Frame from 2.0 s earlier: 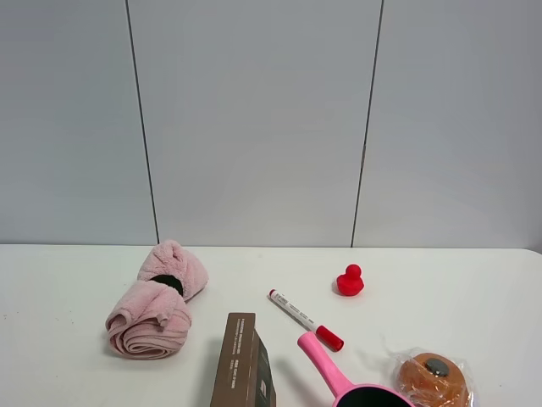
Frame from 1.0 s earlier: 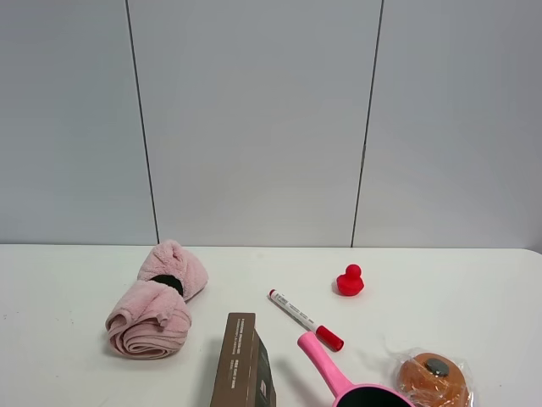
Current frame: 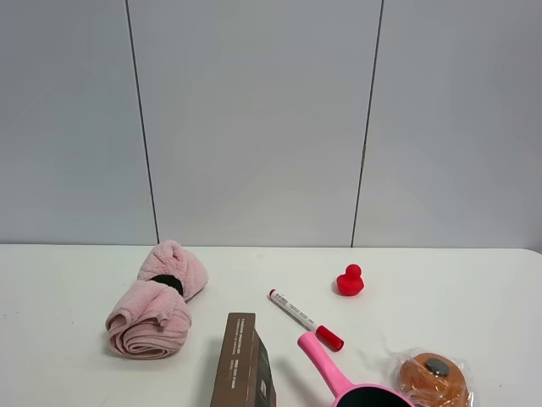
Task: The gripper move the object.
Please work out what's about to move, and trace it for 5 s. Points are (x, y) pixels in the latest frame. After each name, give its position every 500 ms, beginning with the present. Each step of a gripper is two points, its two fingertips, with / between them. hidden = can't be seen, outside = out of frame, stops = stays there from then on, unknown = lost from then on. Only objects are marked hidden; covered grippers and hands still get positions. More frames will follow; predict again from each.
black robot gripper: outside (198, 92)/(252, 62) (249, 181)/(286, 121) (307, 273)/(341, 202) (319, 314)/(372, 259) (312, 344)/(378, 293) (307, 368)/(377, 315) (301, 392)/(375, 338) (302, 404)/(370, 354) (309, 405)/(363, 366) (319, 397)/(340, 381)

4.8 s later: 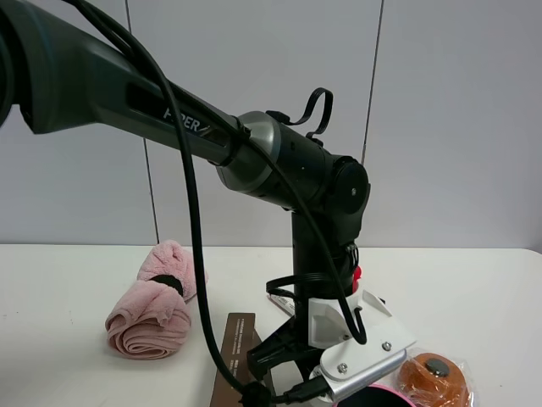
pink saucepan with black interior: (363, 393) (364, 391) (399, 241) (322, 144) (178, 155) (88, 254) (86, 320) (99, 350) (101, 376) (117, 381) (125, 379)
black robot gripper: (324, 395)/(344, 380) (311, 400)/(333, 382) (338, 263)/(350, 249) (271, 173)/(284, 170) (135, 194)/(153, 196) (33, 303)/(44, 307) (3, 379)/(21, 376) (5, 402)/(30, 396) (13, 405)/(33, 405) (28, 405)/(50, 405) (23, 405)/(57, 405)

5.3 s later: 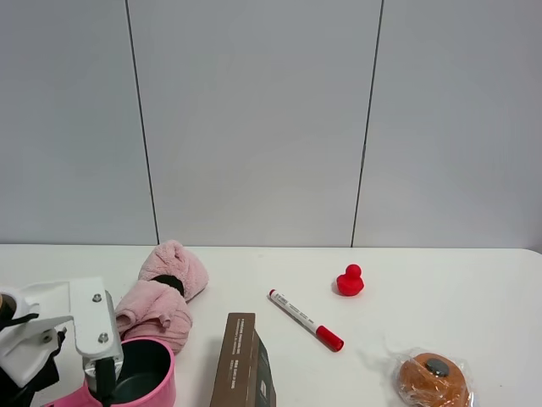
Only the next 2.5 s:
black robot gripper: (10, 405)/(55, 405) (0, 326)/(27, 337) outside outside outside outside

